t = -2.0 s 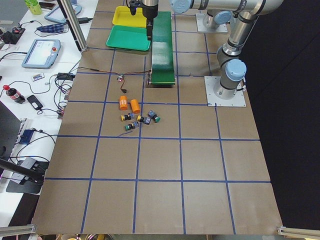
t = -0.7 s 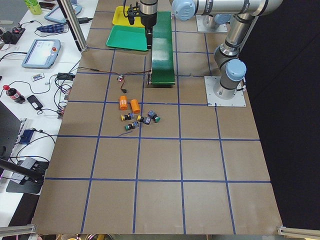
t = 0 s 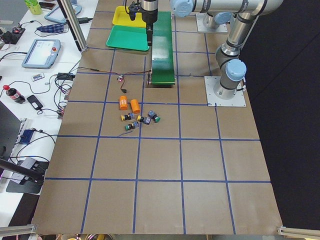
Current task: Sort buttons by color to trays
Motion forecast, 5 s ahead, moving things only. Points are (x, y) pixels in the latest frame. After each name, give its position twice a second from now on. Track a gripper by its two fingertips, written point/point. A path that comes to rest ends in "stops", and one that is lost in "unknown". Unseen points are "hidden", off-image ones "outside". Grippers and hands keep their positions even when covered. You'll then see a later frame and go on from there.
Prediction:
robot's left gripper: (150, 46)/(150, 35) (150, 48)/(150, 38) (137, 67)/(137, 57) (120, 88)/(122, 77) (119, 101)/(120, 90) (122, 105)/(123, 94) (122, 106)/(123, 95) (122, 106)/(122, 95) (121, 107)/(122, 95) stops

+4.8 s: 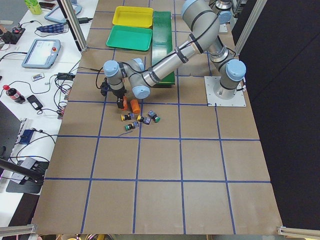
orange cylinder with white print: (123, 103) (124, 94) (125, 85) (130, 77) (143, 74) (156, 70) (161, 68) (161, 68) (161, 68) (161, 66) (161, 64)
robot's left gripper: (123, 108)/(124, 97) (123, 108)/(124, 98) (121, 103)/(122, 93) (131, 77)/(132, 67) (149, 68)/(150, 58) (159, 73)/(160, 63) (163, 74)/(163, 65) (160, 73)/(161, 63) (148, 69)/(148, 59) (134, 91)/(133, 79) (128, 105)/(126, 94)

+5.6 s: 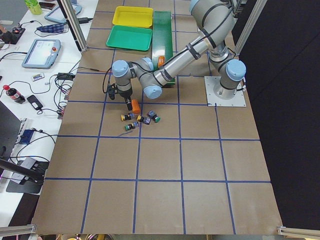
orange cylinder with white print: (161, 62) (161, 60) (161, 59) (161, 57) (161, 55) (161, 54) (161, 53) (161, 51) (161, 50) (161, 48) (161, 47)
plain orange cylinder: (135, 106) (135, 106) (135, 106) (135, 106) (135, 105) (135, 105) (136, 104) (145, 87) (154, 71) (157, 70) (160, 73)
robot's left gripper: (131, 109)/(128, 98) (132, 110)/(129, 100) (133, 111)/(129, 100) (133, 111)/(130, 100) (135, 111)/(131, 100) (137, 111)/(134, 101) (136, 109)/(133, 99) (138, 93)/(136, 83) (153, 73)/(153, 64) (158, 77)/(158, 67) (160, 78)/(160, 68)

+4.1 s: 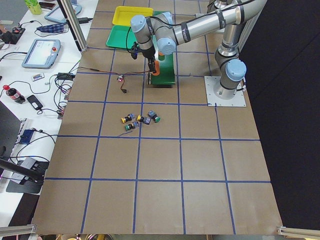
orange cylinder with white print: (161, 49) (161, 48) (161, 47) (161, 45) hidden hidden hidden (162, 38) (162, 38) (162, 36) (162, 34)
plain orange cylinder: (155, 68) (158, 71) (160, 73) (160, 72) (160, 71) (160, 69) (160, 67) (160, 65) (160, 64) (160, 62) hidden
yellow push button: (128, 119) (128, 119) (128, 119) (128, 119) (128, 119) (128, 119) (128, 119) (128, 119) (128, 118) (129, 117) (127, 100)
robot's left gripper: (155, 73)/(155, 63) (159, 77)/(159, 68) (160, 78)/(160, 68) (157, 73)/(157, 63) (144, 83)/(143, 73) (131, 106)/(130, 95) (127, 115)/(126, 104) (128, 119)/(127, 107) (129, 121)/(127, 109) (129, 120)/(128, 112) (127, 108)/(127, 103)

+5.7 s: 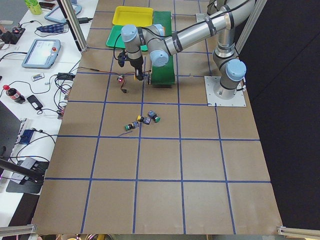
orange cylinder with white print: (162, 32) hidden hidden (162, 28) (162, 26) (162, 25) (162, 24) (162, 22) (162, 21) (162, 20) (162, 18)
plain orange cylinder: hidden (162, 56) (162, 54) (162, 52) hidden hidden (162, 47) (162, 45) (162, 44) (162, 42) (162, 41)
yellow push button: (141, 76) (153, 72) (157, 72) (161, 73) hidden hidden hidden hidden (161, 63) hidden hidden
green push button: (131, 126) (131, 126) (131, 126) (131, 126) (131, 126) (131, 126) (132, 126) (132, 126) (132, 126) (133, 116) (136, 97)
robot's left gripper: (142, 80)/(142, 76) (154, 74)/(154, 71) (160, 75)/(160, 71) (161, 75)/(161, 70) (152, 75)/(151, 64) (137, 90)/(136, 78) (129, 115)/(128, 103) (130, 128)/(128, 115) (133, 131)/(131, 121) (130, 126)/(130, 122) (128, 99)/(129, 94)

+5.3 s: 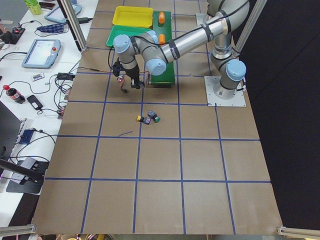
orange cylinder with white print: (162, 17) (162, 16) (162, 15) (162, 14) (162, 13) (162, 12) (162, 10) (162, 9) stops
plain orange cylinder: (162, 40) hidden hidden hidden hidden (162, 32) (162, 32) (162, 30) (162, 29) stops
yellow push button: hidden hidden hidden hidden (161, 53) hidden hidden hidden (161, 46) stops
green push button: (138, 85) (147, 80) (157, 75) (160, 74) (161, 74) hidden hidden hidden (161, 67) (161, 66) (161, 64)
yellow push button: (143, 119) (143, 119) (143, 119) (143, 119) (143, 119) (143, 119) (143, 119) (143, 119) (143, 119) (141, 112) (140, 107)
robot's left gripper: (139, 88)/(139, 84) (148, 78)/(149, 74) (158, 76)/(158, 73) (161, 77)/(161, 73) (154, 78)/(156, 67) (139, 88)/(141, 77) (133, 110)/(136, 98) (136, 122)/(140, 110) (138, 124)/(142, 113) (138, 121)/(141, 115) (135, 104)/(136, 99)

